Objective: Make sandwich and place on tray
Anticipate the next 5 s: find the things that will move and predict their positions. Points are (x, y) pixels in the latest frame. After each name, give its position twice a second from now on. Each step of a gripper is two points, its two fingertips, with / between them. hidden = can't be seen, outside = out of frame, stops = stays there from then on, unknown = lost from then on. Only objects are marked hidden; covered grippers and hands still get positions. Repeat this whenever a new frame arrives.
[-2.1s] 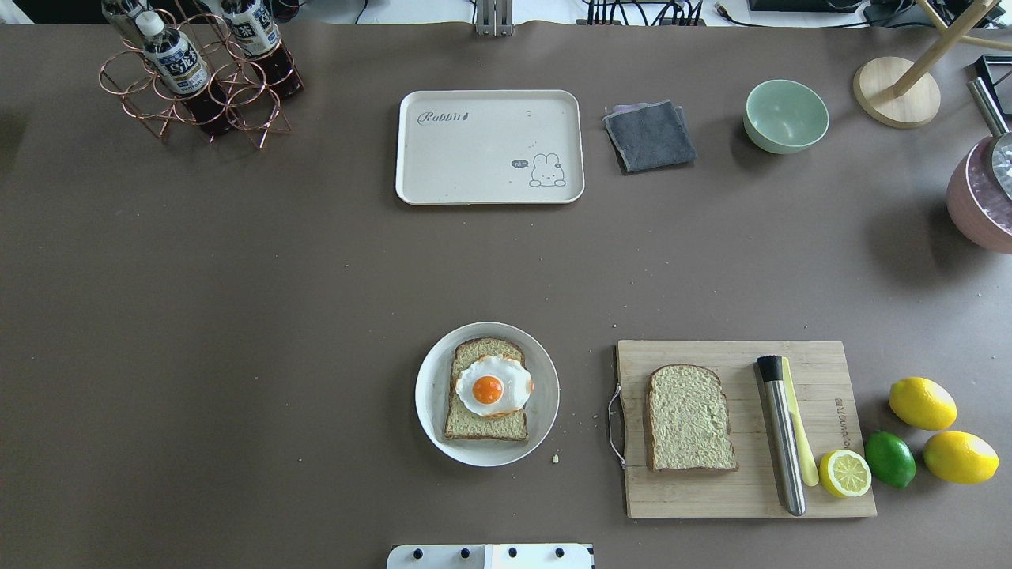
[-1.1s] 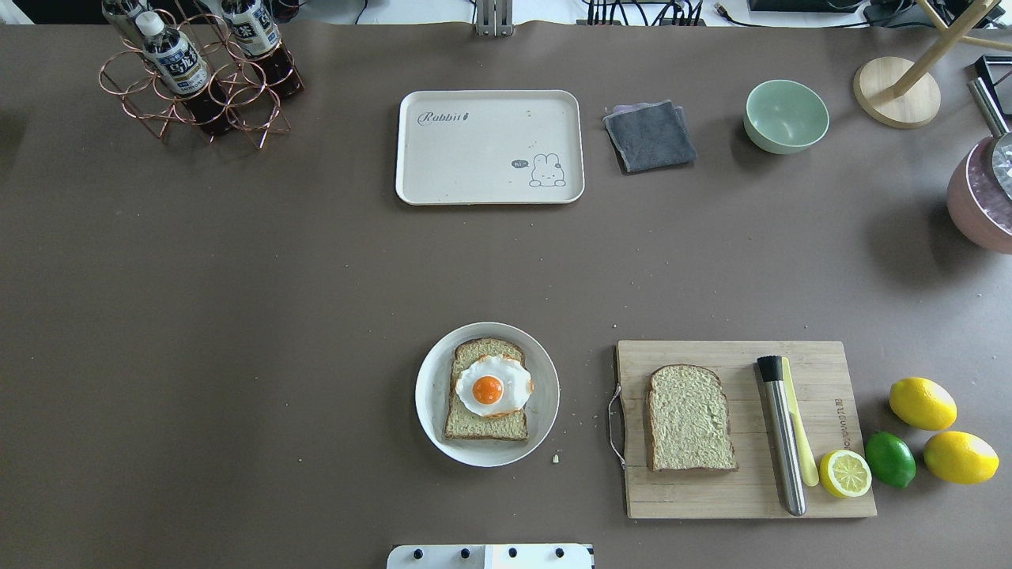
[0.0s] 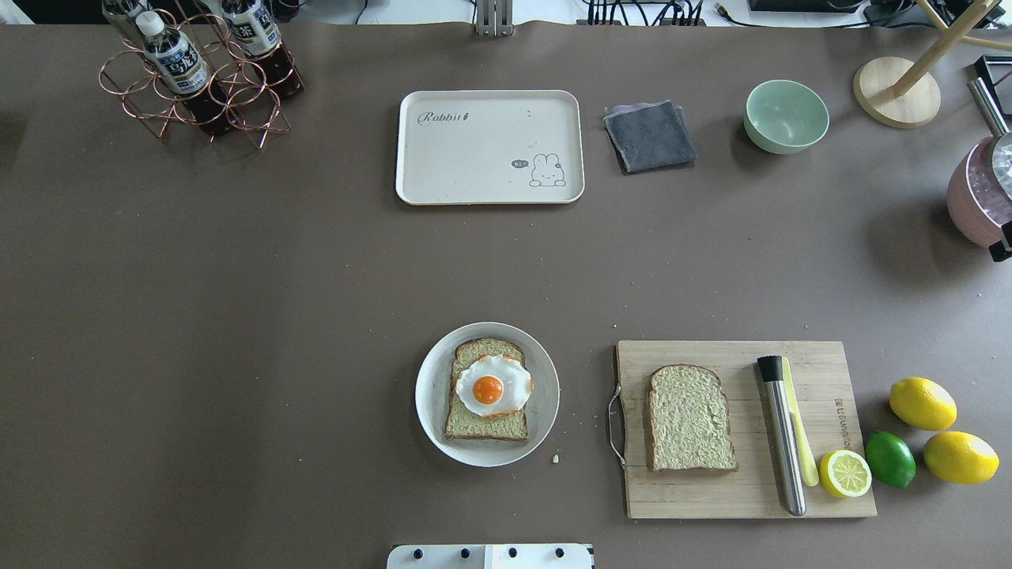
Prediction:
plain bread slice: (691, 419) (691, 419) (691, 419) (691, 419) (691, 419) (691, 419) (691, 419) (692, 420) (663, 410) (623, 397) (584, 384)
robot's right gripper: (995, 256)/outside (871, 275)/(932, 280) (781, 316)/(841, 326) (728, 350)/(786, 361) (704, 369)/(759, 380) (698, 385)/(746, 393) (699, 394)/(741, 400) (707, 400)/(727, 403) (707, 399)/(712, 400) (687, 374)/(692, 375) (613, 364)/(618, 364)

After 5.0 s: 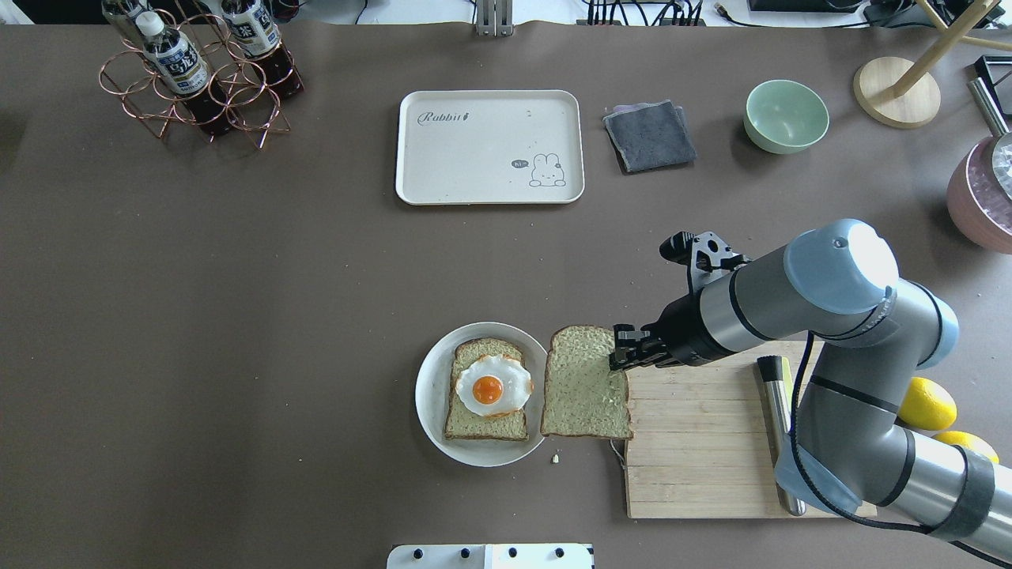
plain bread slice: (587, 384) (548, 391) (510, 398) (500, 397) (492, 394) (488, 392) stops
robot's left gripper: outside outside outside outside outside outside outside outside outside/(10, 276) (95, 294)/(153, 281) (216, 339)/(275, 328)
robot's right gripper: (618, 363)/(622, 364) (555, 378)/(559, 379) (530, 379)/(535, 380) (524, 378)/(528, 378) (515, 375)/(519, 375) (512, 372)/(518, 373) (502, 364)/(535, 370) (536, 337)/(590, 349) (616, 300)/(669, 315) (748, 283)/(799, 292) (879, 287)/(930, 287)

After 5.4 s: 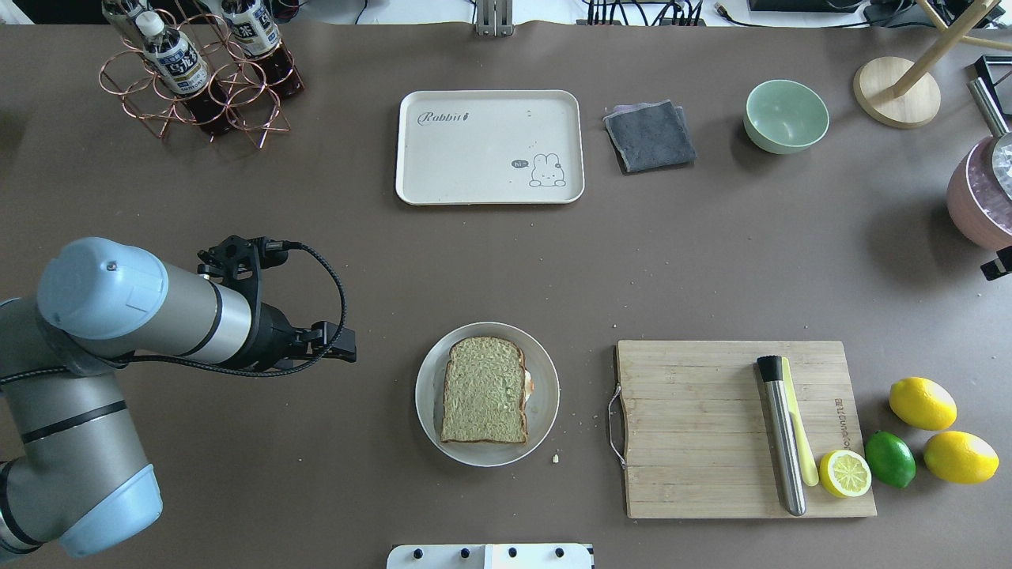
plain bread slice: (484, 390) (484, 390) (484, 390) (484, 390) (484, 390) (486, 393) (489, 362) (495, 291) (494, 195) (493, 141) (491, 133)
round white plate: (487, 394) (487, 394) (487, 394) (487, 394) (487, 394) (489, 396) (489, 364) (492, 295) (492, 200) (490, 148) (489, 138)
bread slice with brown crust: (487, 390) (487, 390) (487, 390) (487, 390) (487, 390) (488, 393) (491, 362) (495, 293) (496, 199) (493, 146) (492, 138)
fried egg: (493, 386) (493, 386) (493, 386) (493, 386) (493, 386) (495, 388) (498, 356) (500, 289) hidden hidden hidden
robot's left gripper: (297, 361)/(354, 354) (369, 372)/(419, 369) (402, 382)/(436, 381) (411, 392)/(440, 392) (417, 396)/(438, 396) (429, 396)/(430, 396) (428, 370)/(430, 370) (434, 287)/(435, 287) (442, 193)/(443, 193) (436, 160)/(437, 159) (436, 152)/(437, 152)
robot's right gripper: (982, 274)/outside outside stops

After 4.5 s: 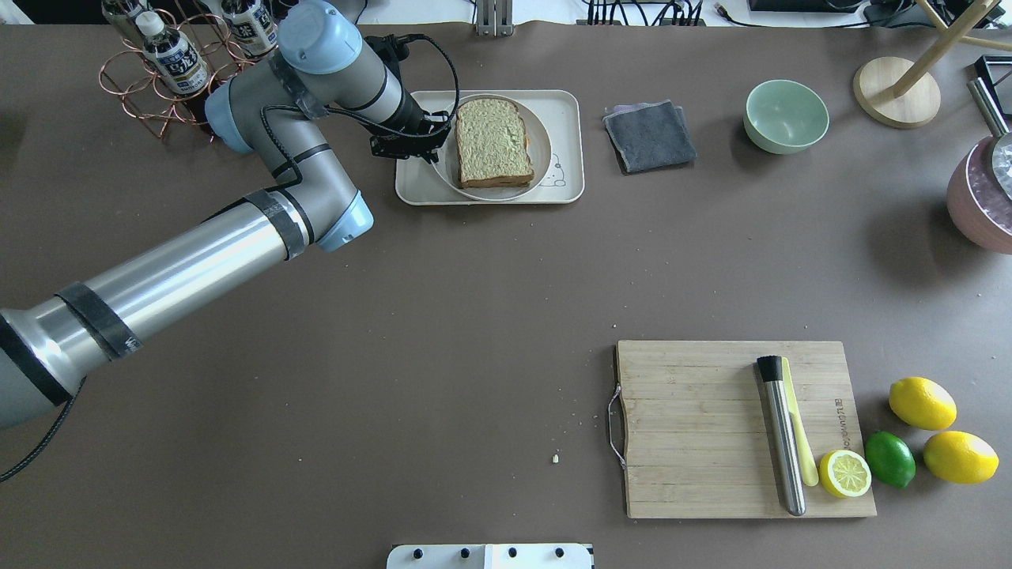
robot's left gripper: (436, 159)/(437, 159) (436, 152)/(438, 152) (421, 148)/(456, 137) (327, 156)/(384, 148) (153, 144)/(224, 154) outside/(7, 167) outside outside outside outside outside

